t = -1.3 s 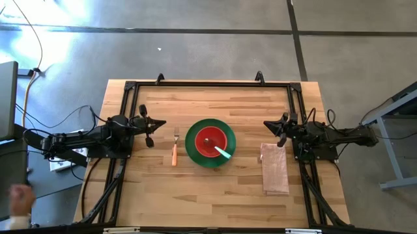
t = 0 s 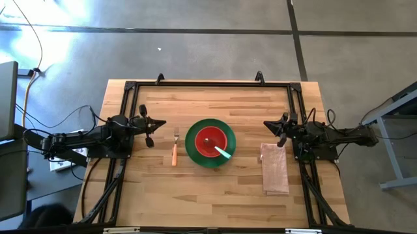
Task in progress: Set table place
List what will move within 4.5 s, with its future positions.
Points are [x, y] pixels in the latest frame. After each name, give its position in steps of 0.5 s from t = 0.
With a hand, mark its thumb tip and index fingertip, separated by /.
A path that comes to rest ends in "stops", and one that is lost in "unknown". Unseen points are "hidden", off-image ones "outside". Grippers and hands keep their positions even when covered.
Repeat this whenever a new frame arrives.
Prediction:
human hand: outside outside outside outside [45, 212]/[46, 199] [3, 197]/[13, 184] [0, 198]/[4, 186] stops

